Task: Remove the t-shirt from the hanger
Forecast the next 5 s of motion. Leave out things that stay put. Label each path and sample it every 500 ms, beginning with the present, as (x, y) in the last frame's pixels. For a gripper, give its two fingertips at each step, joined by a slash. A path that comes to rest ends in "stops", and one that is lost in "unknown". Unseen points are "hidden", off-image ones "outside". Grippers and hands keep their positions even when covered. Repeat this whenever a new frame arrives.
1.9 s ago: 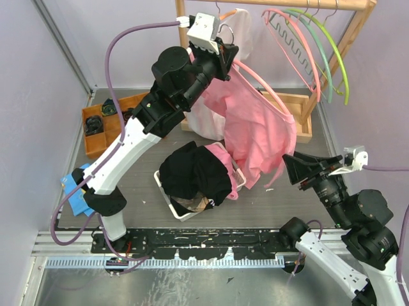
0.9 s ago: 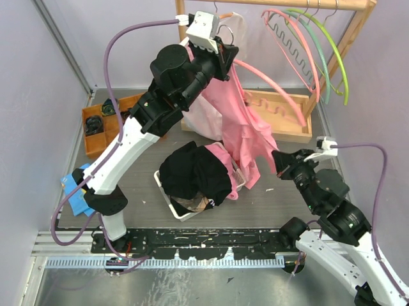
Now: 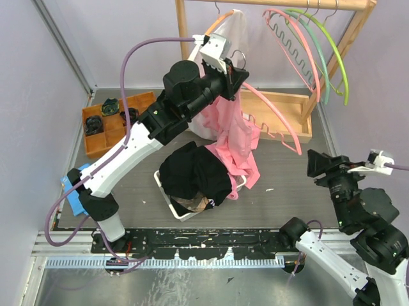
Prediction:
pink t-shirt: (233, 132) (234, 141) (234, 149) (234, 148) (234, 148) (236, 149) (240, 143) (243, 142) (242, 138) (242, 134) (243, 132)
pink hanger: (247, 105) (249, 123) (256, 139) (257, 138) (256, 137) (261, 139) (266, 139) (269, 142) (279, 146) (290, 149) (298, 151)
robot's left gripper: (248, 72)/(248, 72) (257, 90)/(257, 90) (268, 113)/(268, 113) (272, 110)/(272, 110) (272, 109)/(272, 109) (262, 104)/(275, 115) (239, 111)/(255, 124) (253, 123)/(258, 127) (243, 107)/(243, 107) (223, 85)/(223, 85) (226, 84)/(226, 84)
robot's right gripper: (310, 147)/(321, 151) (310, 133)/(326, 135) (279, 130)/(296, 129) (268, 134)/(285, 132) (271, 137)/(277, 136) (276, 140)/(279, 140) (279, 141)/(282, 140) (282, 143)/(285, 142) (288, 150)/(291, 149) (307, 158)/(310, 158) (313, 163)/(316, 162)

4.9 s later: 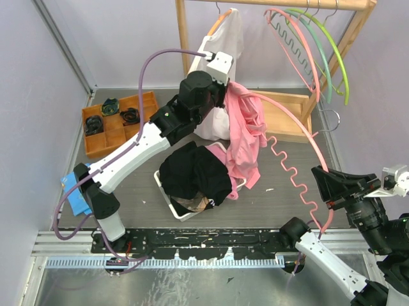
pink t-shirt: (245, 131) (223, 136) (201, 141) (181, 145) (187, 149) (196, 159) (204, 166) (208, 165) (207, 167) stops
pink hanger: (298, 151) (303, 146) (308, 141) (311, 137) (308, 136) (306, 136) (302, 135) (290, 126) (281, 103) (273, 80) (265, 63)
robot's left gripper: (226, 84)/(226, 84) (233, 87)/(233, 87) (215, 86)/(215, 86) (145, 82)/(145, 82) (155, 86)/(155, 86) (199, 124)/(199, 124) (205, 159)/(205, 159) (202, 180)/(202, 180) (204, 185)/(204, 185) (187, 183)/(204, 189) (175, 174)/(191, 183)
robot's right gripper: (313, 163)/(316, 162) (310, 159)/(313, 158) (330, 147)/(334, 147) (321, 146)/(324, 146) (317, 145)/(320, 145) (316, 144)/(319, 145) (313, 144)/(316, 144) (297, 132)/(300, 132) (283, 105)/(287, 105) (275, 84)/(279, 84) (269, 65)/(273, 65)

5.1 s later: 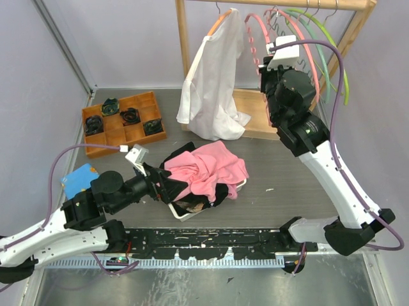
pink hanger: (264, 62) (270, 49) (267, 43) (268, 48) (267, 51) stops
robot's left gripper: (173, 173)/(188, 182) (162, 167)/(177, 178) (155, 166)/(172, 176) (156, 165)/(173, 175) (158, 158)/(178, 167) (171, 106)/(199, 117) (173, 53)/(203, 61) (186, 47)/(212, 57) (197, 51)/(204, 54) (199, 50)/(202, 51) (197, 42)/(200, 43)
robot's right gripper: (269, 63)/(273, 62) (278, 46)/(282, 46) (269, 42)/(273, 41) (263, 59)/(283, 60) (283, 68)/(307, 69) (280, 92)/(302, 92) (283, 108)/(303, 107) (282, 114)/(301, 112) (278, 117)/(297, 114) stops

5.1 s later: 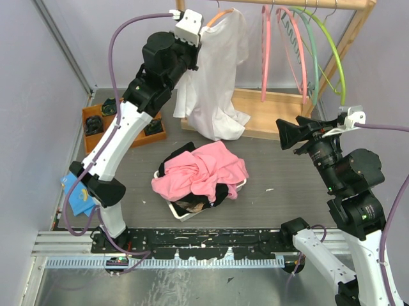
white t-shirt: (213, 80) (213, 77) (215, 74) (216, 73) (216, 71) (203, 85) (197, 108) (194, 121) (191, 124) stops
orange hanger: (209, 32) (209, 29) (211, 26) (213, 23) (209, 22) (198, 43) (200, 76) (202, 94) (201, 96) (200, 94) (198, 95)
robot's left gripper: (197, 41)/(200, 42) (198, 33)/(201, 34) (199, 37)/(202, 38) (198, 36)/(201, 37) (194, 37)/(197, 38) (173, 62)/(176, 64) (163, 100)/(166, 102) (165, 113)/(167, 115) (163, 115)/(166, 117) (165, 113)/(168, 115) (159, 112)/(162, 114)
robot's right gripper: (278, 117)/(296, 115) (278, 117)/(296, 115) (277, 117)/(295, 115) (276, 117)/(294, 115) (276, 117)/(294, 115) (269, 104)/(287, 101) (249, 92)/(264, 89) (224, 94)/(236, 90) (221, 91)/(222, 90) (223, 89)/(236, 87) (225, 88)/(241, 85)

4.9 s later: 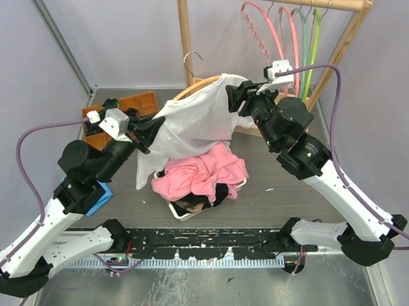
white t-shirt: (192, 123) (188, 124) (192, 121) (197, 117) (201, 114) (204, 117) (206, 122) (208, 126) (208, 127) (209, 130) (211, 133)
orange hanger: (199, 95) (194, 96) (198, 92) (205, 88) (211, 84) (217, 88) (223, 94) (229, 101) (229, 101) stops
robot's left gripper: (162, 113)/(164, 115) (155, 116)/(157, 118) (154, 116)/(157, 118) (173, 108)/(176, 110) (177, 99)/(180, 101) (180, 99)/(183, 102) (187, 108)/(190, 110) (187, 111)/(189, 114) (188, 113)/(190, 116) (169, 111)/(181, 122) (162, 121)/(172, 129)
robot's right gripper: (227, 85)/(244, 83) (222, 88)/(237, 86) (222, 86)/(222, 86) (207, 93)/(207, 93) (210, 106)/(210, 106) (229, 102)/(236, 98) (221, 87)/(233, 82) (222, 79)/(235, 75) (224, 79)/(225, 79) (230, 77)/(232, 77) (239, 76)/(240, 75)

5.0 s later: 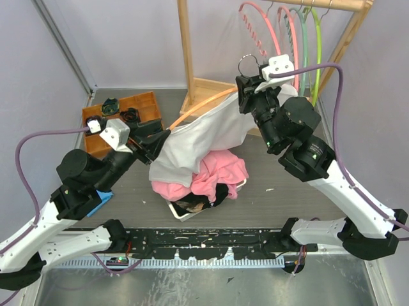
white t-shirt: (211, 133) (213, 129) (215, 128) (219, 129) stops
orange hanger: (231, 103) (230, 99) (230, 97) (229, 95) (228, 94) (227, 97) (226, 101) (227, 103) (225, 103) (219, 104) (214, 105)
robot's left gripper: (162, 121)/(172, 129) (158, 136)/(168, 144) (163, 147)/(164, 147) (164, 152)/(164, 152) (157, 152)/(168, 159) (143, 129)/(163, 143) (166, 109)/(188, 125) (173, 104)/(191, 118) (180, 110)/(189, 116) (186, 119)/(187, 120) (168, 117)/(169, 117)
robot's right gripper: (239, 76)/(240, 75) (241, 71)/(242, 71) (242, 67)/(244, 67) (242, 64)/(244, 64) (239, 62)/(240, 62) (235, 67)/(237, 67) (229, 74)/(230, 74) (227, 77)/(228, 76) (226, 77)/(228, 76) (226, 78)/(227, 77) (218, 78)/(228, 74)

